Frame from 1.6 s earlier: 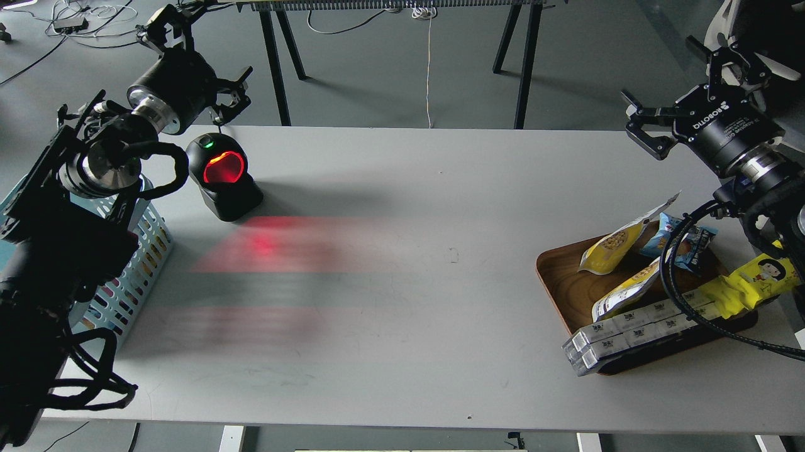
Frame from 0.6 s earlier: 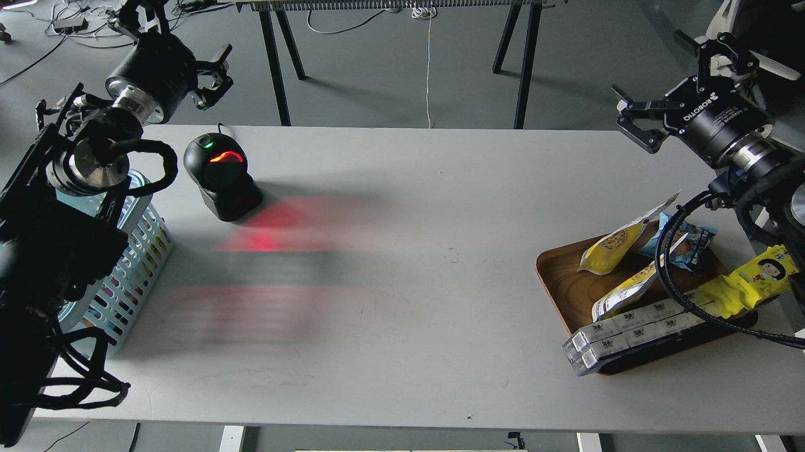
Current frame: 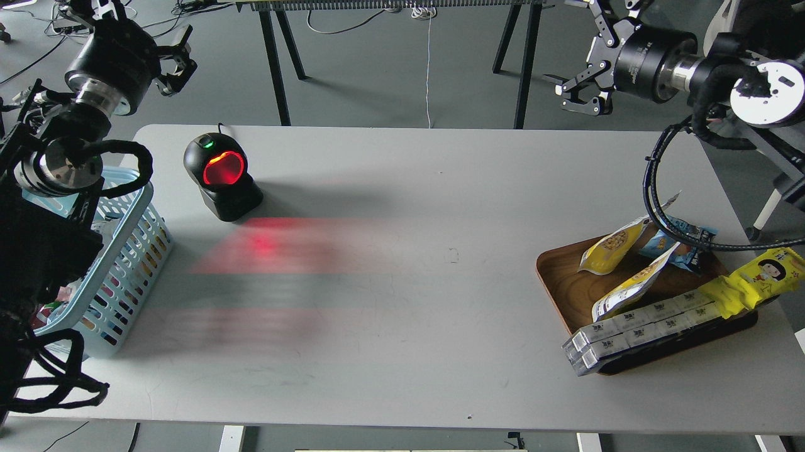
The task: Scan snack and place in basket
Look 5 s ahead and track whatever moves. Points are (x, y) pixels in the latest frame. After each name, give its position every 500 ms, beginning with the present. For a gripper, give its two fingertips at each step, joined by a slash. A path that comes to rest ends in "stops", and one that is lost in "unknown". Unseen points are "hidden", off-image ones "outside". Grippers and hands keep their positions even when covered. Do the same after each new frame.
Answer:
yellow and white snack pouch: (619, 244) (619, 244) (619, 244) (619, 244) (619, 244) (619, 244) (615, 237) (604, 216) (519, 146) (407, 170) (377, 221)
robot's left gripper: outside/(200, 39) outside/(175, 28) stops
robot's right gripper: (575, 7)/(552, 76) (520, 110)/(571, 148) (607, 156)/(654, 203) (600, 154)/(638, 201) (627, 154)/(665, 202) (628, 196)/(656, 228) (641, 222)/(641, 222) (628, 198)/(628, 198) (539, 87)/(539, 87) (419, 132)/(419, 132) (394, 182)/(394, 182)

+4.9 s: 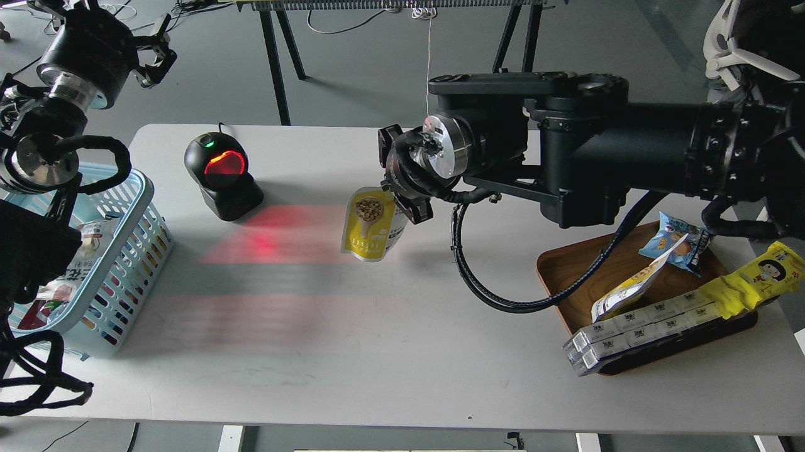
yellow and white snack pouch: (375, 222) (389, 213) (403, 203) stops
robot's left gripper: outside/(177, 28) outside/(176, 25) outside/(171, 26) outside/(158, 22) outside outside (261, 40)/(206, 22) (365, 154)/(324, 102) (416, 182)/(381, 135) (418, 199)/(383, 162) (394, 173)/(390, 169)
robot's right gripper: (391, 186)/(391, 186) (406, 166)/(406, 167) (399, 140)/(413, 192) (369, 106)/(385, 166) outside/(498, 19) outside (724, 14)/(661, 62) (735, 17)/(671, 64) (733, 28)/(670, 73) (706, 38)/(647, 81) (704, 42)/(645, 84)

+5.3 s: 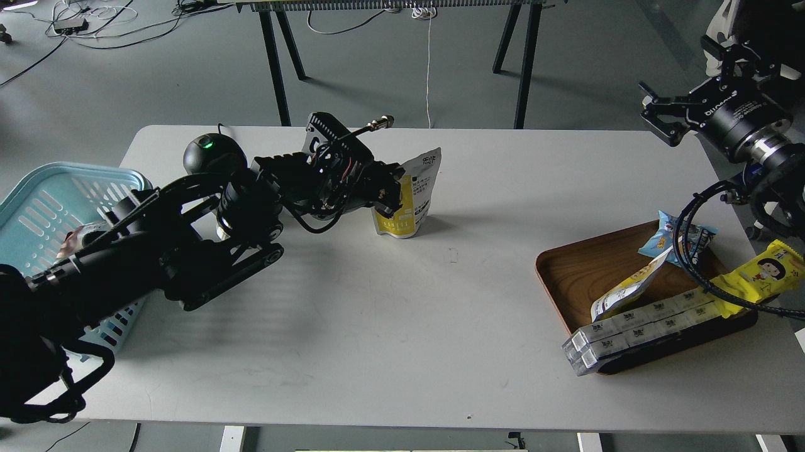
yellow and white snack pouch: (406, 195) (399, 170) (382, 148) (299, 156) (302, 169) (298, 168) (260, 183) (252, 177) (256, 162) (181, 92) (58, 65)
robot's left gripper: (393, 171)/(393, 170) (387, 148)/(387, 147) (359, 112)/(358, 111) (273, 123)/(272, 122) (278, 143)/(277, 142) (273, 140)/(273, 140) (241, 153)/(241, 152) (232, 147)/(231, 146) (238, 130)/(237, 129) (159, 32)/(158, 32) outside
robot's right gripper: (701, 43)/(642, 85) (700, 39)/(641, 82) (697, 34)/(637, 77) (679, 38)/(622, 81) (676, 39)/(620, 81) (675, 39)/(619, 82) (674, 39)/(618, 83) (669, 41)/(613, 84) (669, 40)/(613, 83) (668, 39)/(613, 82) (665, 35)/(609, 79)

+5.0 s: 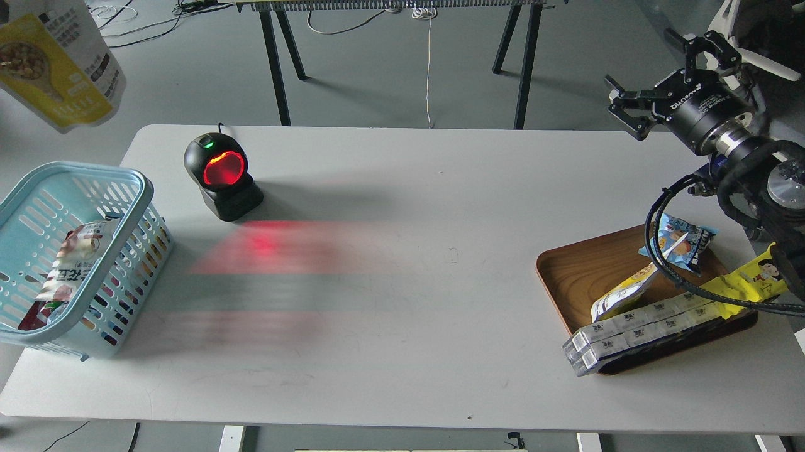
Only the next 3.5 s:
yellow and white snack pouch: (53, 65) (10, 169) (13, 240) (19, 260) (25, 279) stops
robot's left gripper: outside outside outside outside outside outside outside outside/(238, 29)
robot's right gripper: (665, 35)/(609, 79) (662, 36)/(607, 80) (656, 39)/(602, 83) (651, 41)/(598, 85) (652, 40)/(598, 85) (652, 19)/(597, 66) (650, 18)/(595, 66) (663, 24)/(607, 72)

